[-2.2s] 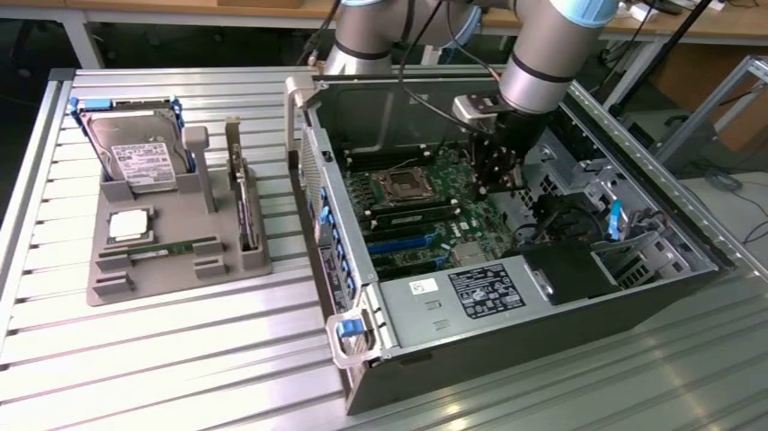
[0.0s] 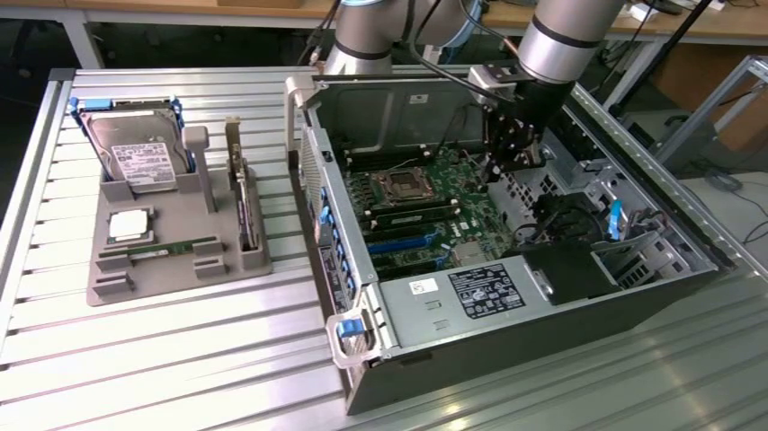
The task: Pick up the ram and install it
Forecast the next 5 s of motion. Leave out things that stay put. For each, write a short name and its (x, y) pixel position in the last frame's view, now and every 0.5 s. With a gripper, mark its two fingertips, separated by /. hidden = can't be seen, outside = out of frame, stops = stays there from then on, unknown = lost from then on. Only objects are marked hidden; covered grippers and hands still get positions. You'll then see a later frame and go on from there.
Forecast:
black robot gripper: (485, 182)/(515, 174) (485, 182)/(514, 174) (484, 181)/(513, 175) (484, 178)/(509, 177) (484, 175)/(504, 180) (484, 173)/(498, 183) (485, 170)/(492, 187) (486, 170)/(489, 187) (488, 169)/(486, 188) stops

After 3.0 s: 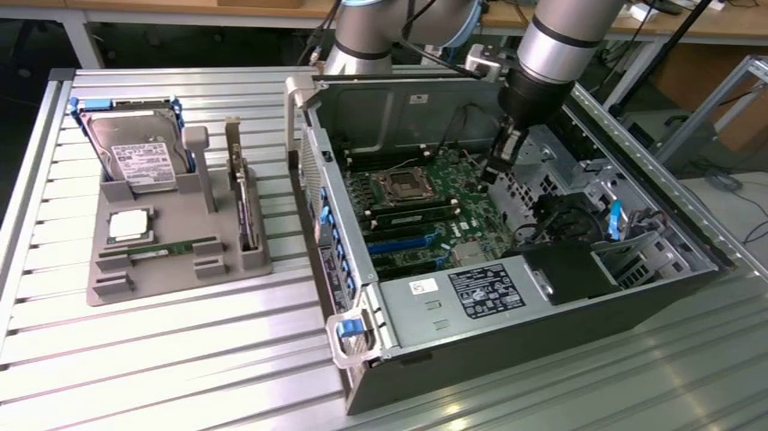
black robot gripper: (485, 170)/(492, 187) (486, 170)/(489, 187) (488, 169)/(486, 188) (489, 169)/(482, 189) (493, 169)/(480, 189) (498, 169)/(479, 189) (502, 170)/(479, 188) stops

